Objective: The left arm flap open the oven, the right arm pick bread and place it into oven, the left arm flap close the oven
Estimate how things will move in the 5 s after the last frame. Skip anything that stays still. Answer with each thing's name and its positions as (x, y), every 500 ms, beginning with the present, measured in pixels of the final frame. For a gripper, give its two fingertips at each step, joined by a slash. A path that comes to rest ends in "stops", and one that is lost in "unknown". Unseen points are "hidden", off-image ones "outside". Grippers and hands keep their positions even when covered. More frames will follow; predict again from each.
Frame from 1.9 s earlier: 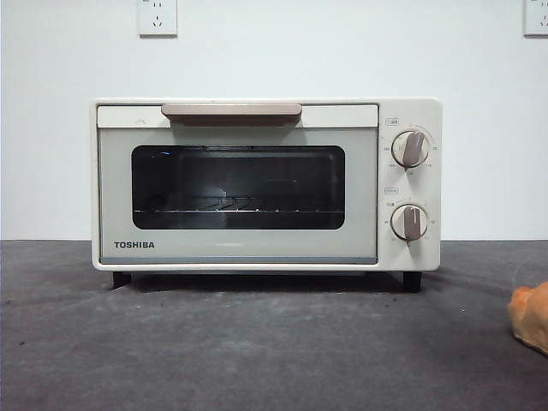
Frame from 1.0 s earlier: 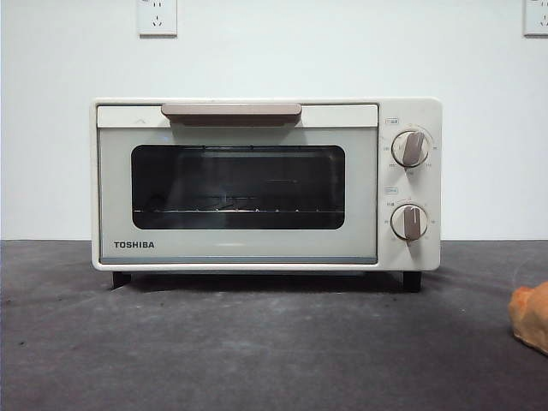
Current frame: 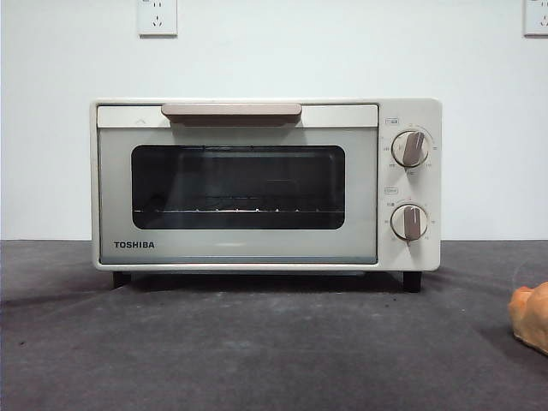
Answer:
golden bread roll: (536, 319) (536, 319) (536, 319) (536, 319) (536, 319) (536, 319) (536, 319) (537, 309) (532, 176) hidden hidden
left gripper: outside outside outside outside outside outside outside outside (136, 7)/(133, 10) (166, 31)/(162, 35) (207, 74)/(202, 79)
right gripper: outside outside outside outside (529, 133)/(546, 126) (520, 266)/(546, 257) (528, 331)/(546, 313) (545, 327)/(546, 312) (540, 191)/(546, 177) outside outside

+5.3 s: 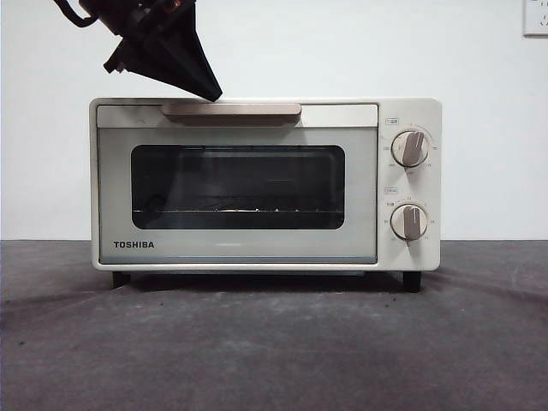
golden bread roll: hidden hidden hidden hidden hidden hidden hidden hidden hidden (401, 31) (353, 100)
oven door with window and handle: (238, 183) (238, 183) (238, 183) (235, 184) (232, 189) (229, 201) (225, 219) (223, 259) (223, 288) stops
left gripper: (220, 93)/(215, 99) (215, 100)/(210, 105) (219, 102)/(214, 107) (222, 109)/(217, 114) (211, 129)/(205, 135) (189, 167)/(181, 174) (173, 217)/(164, 224) (165, 263)/(157, 270) (145, 194)/(136, 201) outside outside
right gripper: outside outside outside outside outside outside outside outside outside (366, 7)/(411, 29) (325, 83)/(361, 100)

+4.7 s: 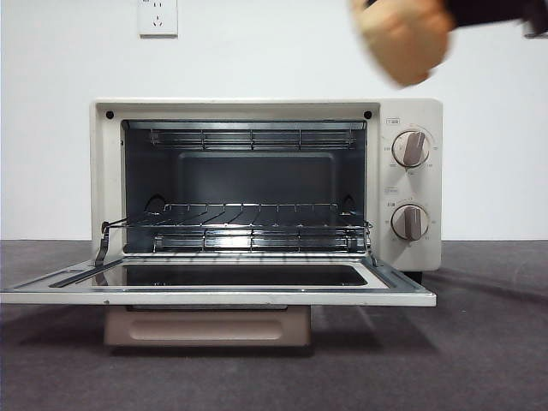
golden bread roll: (401, 31) (331, 130) (306, 169) (305, 178) (300, 190) (292, 197) (288, 198) (288, 198) (288, 198) (288, 198) (288, 190)
oven door with window and handle: (223, 288) (223, 288) (223, 288) (223, 288) (223, 288) (223, 288) (223, 288) (223, 288) (223, 288) (224, 287) (225, 249)
left gripper: outside outside outside outside outside outside outside (108, 63)/(101, 69) (39, 189)/(34, 195) (2, 306)/(1, 313) (36, 277)/(33, 285)
right gripper: (366, 7)/(411, 29) (307, 117)/(340, 132) (290, 156)/(316, 171) (291, 164)/(315, 181) (277, 165)/(323, 190) (265, 141)/(330, 175) (297, 80)/(371, 124) (477, 1)/(524, 13) outside outside outside

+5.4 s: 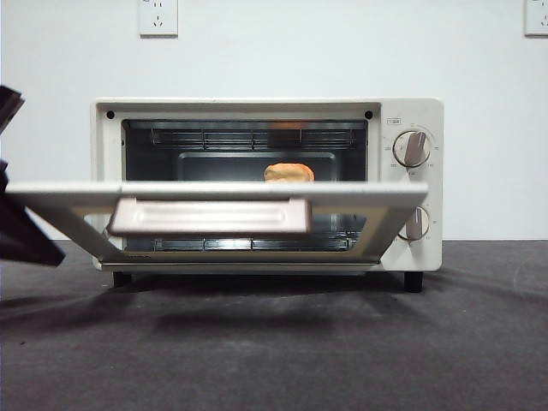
oven door with window and handle: (226, 219) (235, 189) (238, 183) stops
left gripper: (63, 255)/(58, 264) (108, 145)/(106, 150) (119, 71)/(118, 77) outside outside outside outside outside outside outside outside

